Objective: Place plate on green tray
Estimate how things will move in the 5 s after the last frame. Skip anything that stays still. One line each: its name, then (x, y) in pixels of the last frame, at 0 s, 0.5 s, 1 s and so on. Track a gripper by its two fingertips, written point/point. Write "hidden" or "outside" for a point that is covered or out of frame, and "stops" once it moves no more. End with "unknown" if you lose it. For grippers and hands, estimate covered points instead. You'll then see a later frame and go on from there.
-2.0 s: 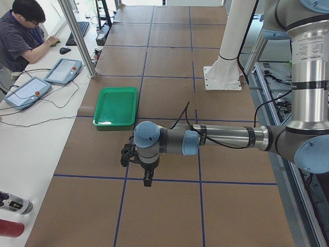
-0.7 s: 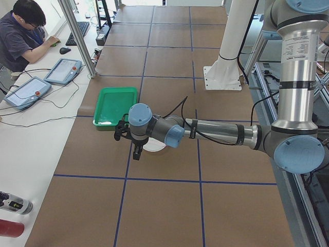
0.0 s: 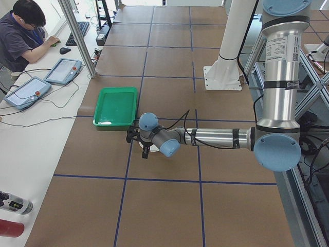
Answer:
white plate with utensils: (154, 138) (154, 138) (154, 139) (154, 139) (154, 138) (154, 137) (152, 136) (146, 135) (139, 124) (133, 112) (126, 102)
robot's left gripper: (145, 156)/(149, 141) (144, 157)/(147, 143) (147, 156)/(151, 143) (149, 157)/(153, 146) (150, 155)/(152, 148) (152, 150)/(152, 149) (153, 151)/(153, 150) (146, 149)/(146, 148) (145, 136)/(145, 135) (134, 122)/(134, 121) (125, 116)/(125, 116)

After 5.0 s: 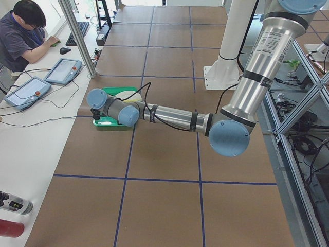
white plate with utensils: (127, 102) (122, 102) (116, 101) (115, 102) (116, 104) stops
robot's left gripper: (126, 116)/(126, 116) (122, 115)/(122, 115) (118, 111)/(117, 110) (120, 112)/(120, 111) (121, 112)/(121, 112) (124, 116)/(120, 107) (124, 115)/(122, 102) (118, 107)/(119, 94) (114, 110)/(121, 98) (114, 132)/(123, 120) (134, 164)/(140, 148)

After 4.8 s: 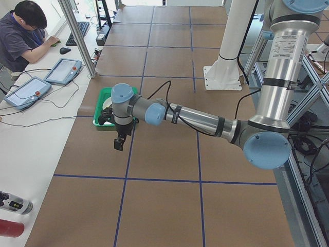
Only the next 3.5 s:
robot's left gripper: (121, 150)/(129, 136) (149, 174)/(152, 156) (151, 180)/(153, 161) (152, 184)/(154, 165) (154, 186)/(156, 167) stops

